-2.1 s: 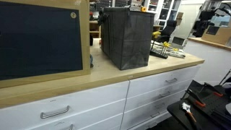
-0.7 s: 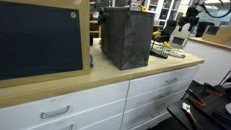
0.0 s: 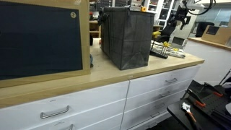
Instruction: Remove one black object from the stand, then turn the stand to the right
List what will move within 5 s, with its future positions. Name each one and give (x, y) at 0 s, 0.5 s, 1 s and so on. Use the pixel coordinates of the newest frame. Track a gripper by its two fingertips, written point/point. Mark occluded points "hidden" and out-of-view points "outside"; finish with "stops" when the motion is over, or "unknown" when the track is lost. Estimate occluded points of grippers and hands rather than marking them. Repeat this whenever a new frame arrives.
black hex key with yellow T-handle: (155, 38) (155, 38) (155, 38) (155, 38) (155, 38) (155, 38) (155, 38) (155, 38) (157, 37) (160, 33) (165, 25)
gripper: (180, 30)/(170, 28) (169, 30)/(159, 28) (165, 26)/(155, 24) (167, 28)/(156, 26) (164, 33)/(154, 31) (160, 36)/(150, 34) (157, 35)/(151, 34) (158, 33)/(155, 33) (160, 30)/(158, 29) (163, 29)/(160, 29) (168, 18)/(165, 18)

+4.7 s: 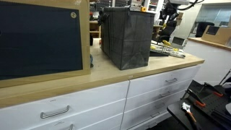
black hex key with yellow T-handle: (163, 30) (167, 20) (174, 24) (179, 30) (177, 33) (174, 37) (172, 42) (169, 48) (167, 51) stops
gripper: (165, 25)/(163, 25) (170, 14)/(168, 13) (178, 15)/(175, 15) (181, 24)/(178, 25) (180, 33)/(177, 35) (177, 35)/(176, 37) (174, 35)/(172, 39) (177, 32)/(172, 40) (179, 32)/(172, 40) (179, 36)/(170, 40) (173, 32)/(162, 31)

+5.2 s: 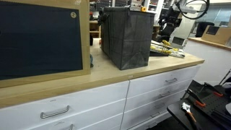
gripper: (171, 32)/(160, 31) (170, 41)/(159, 40) (166, 49)/(160, 49) (160, 52)/(160, 52) (156, 52)/(156, 52) (153, 53)/(153, 53) (147, 52)/(147, 52) (145, 41)/(144, 41) (150, 28)/(150, 28) (161, 30)/(161, 30) (163, 37)/(163, 37)

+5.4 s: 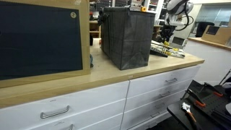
gripper: (163, 42)/(163, 42) (164, 46)/(163, 46) (164, 49)/(164, 49) (164, 50)/(164, 50) (163, 50)/(163, 50) (165, 52)/(164, 52) (164, 52)/(164, 52) (163, 52)/(162, 52) (162, 52)/(162, 52) (165, 55)/(165, 55) (164, 54)/(164, 54)

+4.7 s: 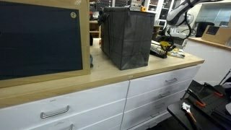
gripper: (166, 56)/(165, 56) (163, 53)/(163, 53) (162, 51)/(162, 51) (161, 51)/(161, 51) (160, 51)/(159, 51) (159, 51)/(159, 51) (160, 52)/(160, 52) (160, 53)/(160, 53) (161, 54)/(161, 54) (161, 54)/(161, 54) (163, 47)/(163, 47)

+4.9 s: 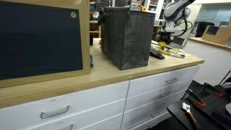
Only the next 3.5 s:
gripper: (163, 50)/(162, 50) (164, 41)/(164, 41) (169, 35)/(169, 35) (173, 30)/(173, 30) (174, 25)/(174, 25) (176, 17)/(176, 17) (177, 14)/(174, 14) (178, 14)/(173, 14)

